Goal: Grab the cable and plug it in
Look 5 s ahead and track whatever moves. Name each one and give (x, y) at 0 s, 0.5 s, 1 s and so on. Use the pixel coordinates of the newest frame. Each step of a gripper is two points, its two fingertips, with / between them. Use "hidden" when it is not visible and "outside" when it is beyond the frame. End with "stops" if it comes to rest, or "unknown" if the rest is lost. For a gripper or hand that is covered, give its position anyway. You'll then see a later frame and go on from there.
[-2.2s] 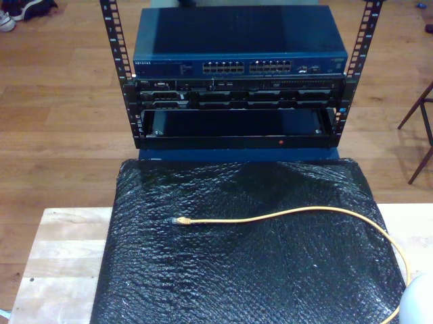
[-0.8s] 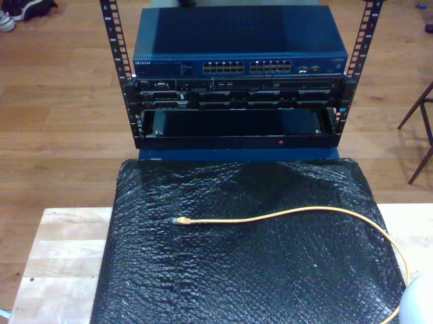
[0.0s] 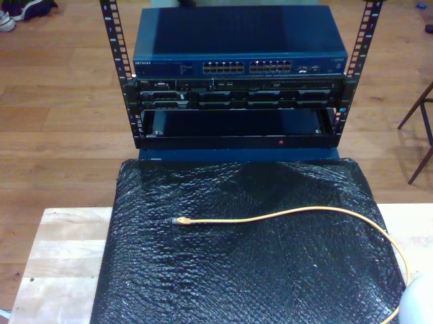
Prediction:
robot's left gripper: outside outside outside outside outside outside (67, 300)/outside (85, 288)/outside (85, 288)/outside (86, 291)/outside (87, 293)/outside
robot's right gripper: outside outside outside outside outside outside outside outside (422, 169)/(415, 127) (325, 169)/(320, 130) (270, 178)/(267, 140)

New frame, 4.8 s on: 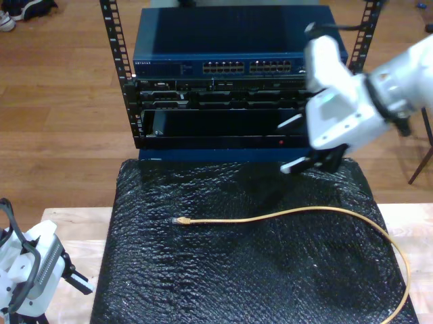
robot's right gripper: (290, 170)/(287, 132) (240, 193)/(237, 157) (204, 215)/(202, 181) (203, 234)/(202, 200) (198, 241)/(199, 206) (200, 233)/(201, 200) (193, 236)/(194, 205) (198, 224)/(197, 204) (196, 224)/(196, 208) (197, 219)/(197, 213) (199, 216)/(199, 211)

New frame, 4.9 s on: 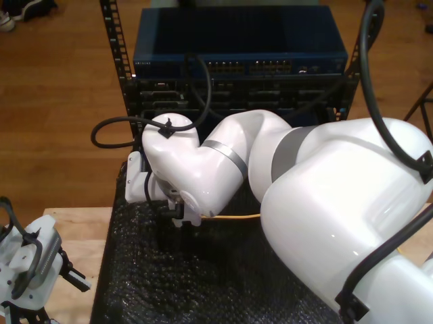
yellow ethernet cable: (319, 207) (328, 203) (338, 207) (334, 215) (331, 220) (327, 223) (324, 225) (323, 227) (322, 227) stops
robot's left gripper: (84, 289)/outside (87, 290)/outside (112, 277)/(95, 320) (165, 216)/(152, 256) (186, 169)/(178, 206) (194, 168)/(185, 205) (202, 171)/(194, 207) (205, 178)/(197, 207) (209, 187)/(202, 212) (209, 189)/(204, 208) (208, 191)/(204, 207)
robot's right gripper: (197, 217)/(197, 212) (212, 204)/(211, 199) (241, 202)/(240, 197) (259, 197)/(258, 192) (257, 199)/(257, 194) (250, 198)/(250, 193) (242, 200)/(241, 195) (241, 202)/(241, 197) (237, 205)/(237, 200) (235, 206)/(235, 201) (232, 208)/(232, 203)

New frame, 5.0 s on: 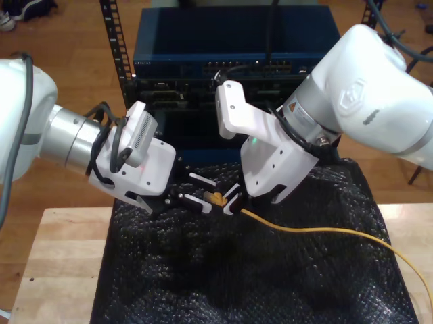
yellow ethernet cable: (320, 229) (320, 229) (320, 230) (320, 230) (320, 228) (323, 235) (326, 240) (325, 234) (320, 225) (314, 221) (310, 220)
robot's left gripper: (208, 191)/(204, 207) (208, 191)/(206, 206) (209, 192)/(206, 205) (209, 196)/(209, 202) (209, 195)/(208, 200) (215, 198)/(214, 203) (218, 187)/(217, 191) (206, 175)/(204, 177) (203, 160)/(201, 163) (194, 150)/(190, 152) (184, 143)/(180, 145)
robot's right gripper: (232, 208)/(232, 203) (232, 208)/(232, 203) (232, 209)/(232, 204) (232, 209)/(231, 204) (241, 208)/(234, 166) (246, 183)/(241, 138) (251, 171)/(244, 119) (258, 163)/(246, 103) (250, 152)/(236, 89) (220, 163)/(202, 96) (221, 169)/(205, 102)

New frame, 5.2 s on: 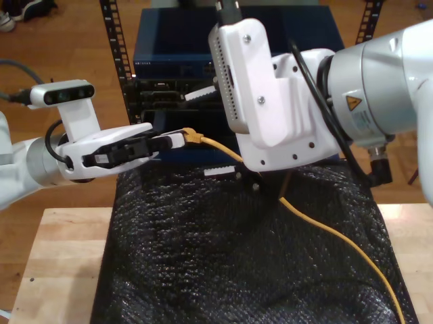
yellow ethernet cable: (309, 220) (304, 223) (300, 227) (303, 214) (304, 204) (304, 205) (307, 200) (307, 201) (307, 200) (358, 192) (369, 196)
robot's left gripper: (183, 144)/(179, 145) (180, 145)/(175, 146) (179, 147)/(174, 147) (177, 147)/(172, 148) (176, 148)/(170, 148) (176, 148)/(171, 149) (176, 148)/(171, 148) (182, 149)/(158, 150) (189, 142)/(148, 144) (173, 118)/(152, 123) (130, 151)/(119, 175)
robot's right gripper: (212, 168)/(195, 101) (209, 159)/(196, 105) (203, 159)/(192, 112) (196, 152)/(190, 125) (195, 147)/(191, 128) (194, 147)/(190, 128) (190, 146)/(188, 133) (188, 144)/(187, 136) (189, 143)/(187, 134) (254, 126)/(253, 119) (300, 152)/(300, 147)

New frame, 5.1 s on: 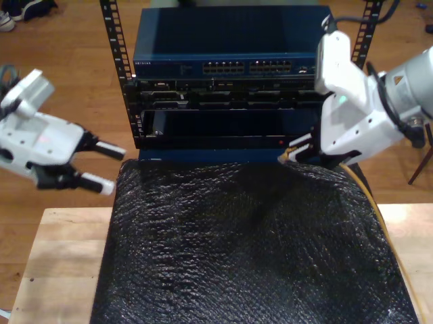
yellow ethernet cable: (369, 197) (371, 204) (371, 204) (370, 206) (368, 208) (368, 209) (368, 211) (362, 215) (360, 211) (358, 206) (357, 203)
robot's left gripper: (120, 159)/(108, 186) (70, 204)/(52, 243) outside outside outside outside outside outside stops
robot's right gripper: (299, 157)/(299, 151) (307, 179)/(307, 174) (309, 179)/(310, 175) (306, 182)/(307, 178) (306, 185)/(307, 181) (306, 187)/(307, 183) (309, 190)/(309, 186) (292, 190)/(293, 185) (287, 196)/(287, 191) (273, 154)/(273, 149) (273, 131)/(273, 126)

